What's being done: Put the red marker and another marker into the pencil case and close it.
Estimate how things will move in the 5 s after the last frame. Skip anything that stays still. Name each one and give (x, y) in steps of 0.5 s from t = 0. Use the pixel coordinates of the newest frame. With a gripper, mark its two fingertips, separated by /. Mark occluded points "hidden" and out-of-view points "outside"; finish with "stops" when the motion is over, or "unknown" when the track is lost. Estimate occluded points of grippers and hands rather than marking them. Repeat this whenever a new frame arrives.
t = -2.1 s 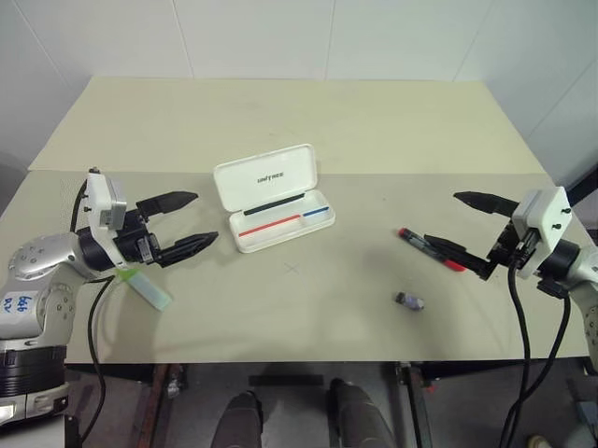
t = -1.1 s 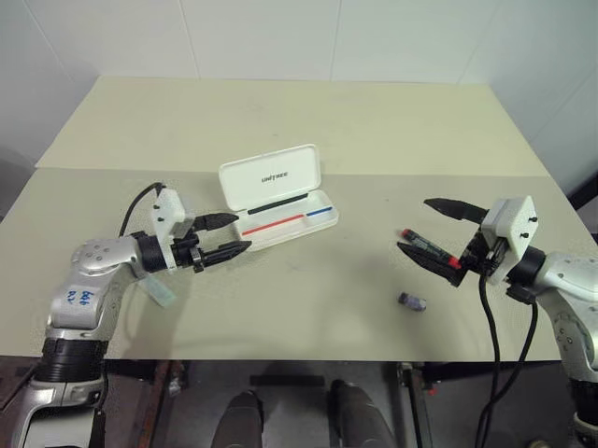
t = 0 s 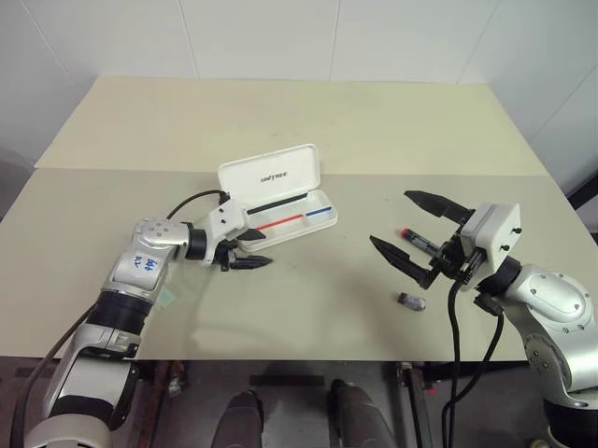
white pencil case: (278, 198) (286, 203) (296, 215) (302, 244) (302, 244) (301, 244) (299, 244) (292, 244) stops
red and black marker: (435, 250) (435, 250) (435, 250) (434, 250) (434, 249) (433, 249) (431, 248) (423, 245) (410, 236) (353, 232) (298, 256)
translucent marker with green cap: (147, 285) (147, 285) (147, 284) (147, 284) (147, 285) (146, 285) (144, 286) (138, 289) stops
small purple eraser: (412, 301) (412, 301) (412, 301) (412, 301) (410, 301) (411, 301) (407, 300) (403, 297) stops
left gripper: (266, 237)/(273, 260) (270, 244)/(275, 259) (272, 256)/(276, 263) (276, 284)/(279, 293) (280, 270)/(281, 288) (262, 237)/(265, 262) (225, 199)/(233, 247) (232, 196)/(237, 245) (227, 191)/(234, 240) (210, 201)/(220, 248) (211, 220)/(218, 267)
right gripper: (405, 192)/(369, 236) (407, 183)/(370, 228) (411, 178)/(373, 224) (415, 182)/(378, 227) (409, 183)/(375, 228) (410, 198)/(382, 237) (447, 219)/(420, 247) (434, 232)/(421, 250) (417, 234)/(411, 244) (361, 227)/(358, 241) (304, 246)/(303, 262)

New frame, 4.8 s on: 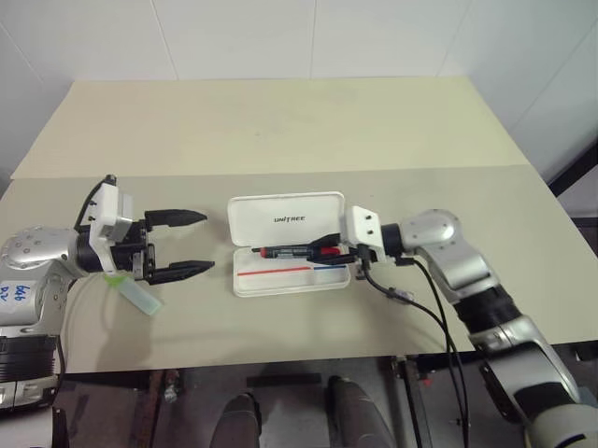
white pencil case: (289, 244) (289, 245) (291, 245) (296, 244) (298, 244) (298, 244) (298, 244) (300, 244) stops
red and black marker: (300, 251) (294, 264) (294, 252) (299, 251) (301, 250) (300, 251) (300, 251) (302, 251) stops
translucent marker with green cap: (134, 290) (134, 292) (136, 290) (141, 287) (144, 285) (143, 286) (144, 286) (146, 279) (154, 179) (234, 210) (286, 259)
small purple eraser: (401, 296) (401, 298) (403, 298) (406, 298) (408, 298) (407, 299) (407, 299) (409, 299) stops
left gripper: (207, 217)/(215, 263) (216, 225)/(223, 272) (220, 222)/(228, 269) (163, 207)/(206, 225) (126, 274)/(167, 268) (120, 301)/(155, 288) (129, 296)/(164, 281) (138, 288)/(158, 279) (144, 192)/(167, 188) (224, 210)/(236, 222) (278, 251)/(281, 271)
right gripper: (308, 245)/(306, 259) (297, 247)/(299, 266) (285, 203)/(292, 256) (397, 174)/(382, 220) (390, 173)/(378, 220) (383, 168)/(374, 217) (380, 163)/(368, 215) (380, 158)/(367, 210) (390, 173)/(377, 223) (396, 201)/(386, 253) (413, 222)/(401, 273)

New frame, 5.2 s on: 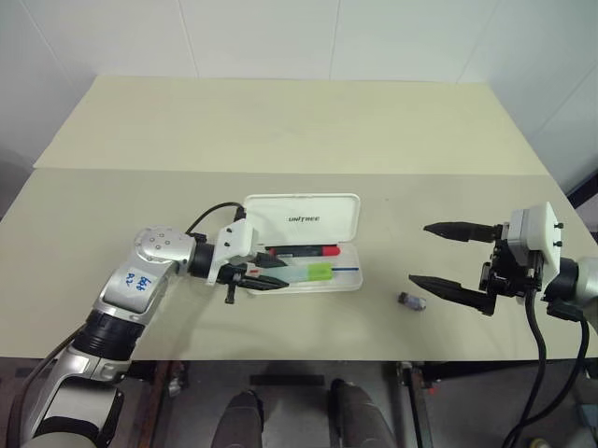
translucent marker with green cap: (295, 273) (291, 277) (288, 278) (285, 279) (285, 279) (283, 278) (282, 278) stops
small purple eraser: (412, 301) (412, 301) (412, 301) (412, 301) (412, 301) (410, 299) (410, 295) (411, 289) (347, 259) (342, 273) (333, 272)
left gripper: (287, 265)/(290, 285) (282, 268)/(284, 286) (279, 268)/(281, 290) (282, 259)/(281, 292) (274, 241)/(276, 284) (255, 230)/(252, 278) (254, 226)/(247, 277) (253, 225)/(245, 276) (245, 243)/(236, 294) (246, 246)/(239, 299) (246, 246)/(240, 297)
right gripper: (423, 228)/(408, 276) (422, 225)/(404, 273) (418, 219)/(399, 268) (417, 220)/(396, 267) (422, 241)/(398, 278) (417, 280)/(394, 308) (408, 282)/(392, 302) (404, 280)/(397, 288) (336, 251)/(333, 263) (334, 267)/(330, 279) (323, 263)/(321, 280)

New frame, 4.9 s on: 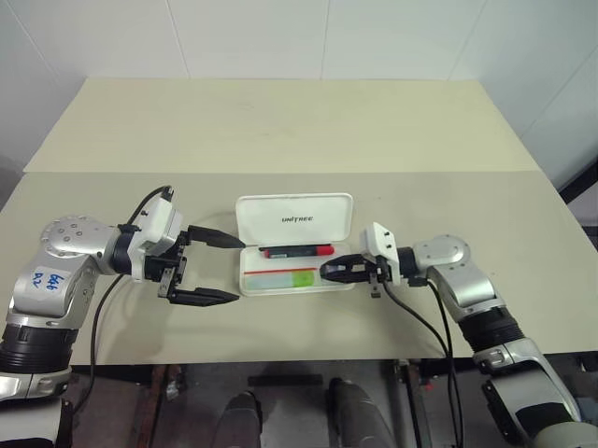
left gripper: (246, 246)/(240, 298) (246, 245)/(240, 296) (246, 242)/(241, 292) (248, 240)/(242, 291) (248, 240)/(243, 291) (248, 240)/(244, 290) (249, 241)/(245, 291) (247, 241)/(243, 291) (235, 213)/(234, 248) (223, 179)/(224, 196) (219, 174)/(222, 179)
right gripper: (323, 265)/(320, 276) (323, 254)/(324, 294) (314, 235)/(314, 280) (303, 270)/(303, 274) (309, 277)/(309, 281) (317, 279)/(317, 283) (318, 271)/(318, 275) (356, 238)/(357, 286) (382, 226)/(377, 273) (394, 221)/(387, 269) (401, 216)/(391, 264)

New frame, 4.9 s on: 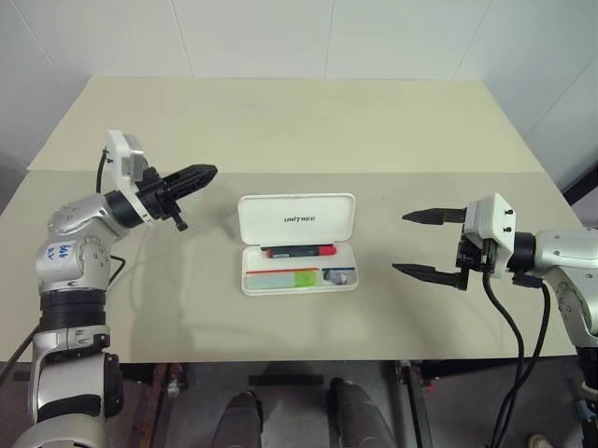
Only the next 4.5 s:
white pencil case: (299, 245) (302, 245) (302, 256) (304, 267) stops
left gripper: (214, 166)/(217, 171) (239, 205)/(242, 212) (252, 211)/(253, 217) (267, 259)/(267, 264) (272, 266)/(272, 271) (279, 268)/(279, 273) (265, 238)/(266, 243) (251, 208)/(253, 214) (231, 208)/(240, 243) (222, 200)/(235, 242)
right gripper: (402, 217)/(392, 265) (399, 211)/(388, 260) (397, 213)/(385, 261) (394, 213)/(382, 260) (391, 210)/(376, 259) (387, 214)/(371, 262) (387, 214)/(371, 261) (387, 214)/(371, 259) (413, 206)/(393, 250) (446, 211)/(425, 253)

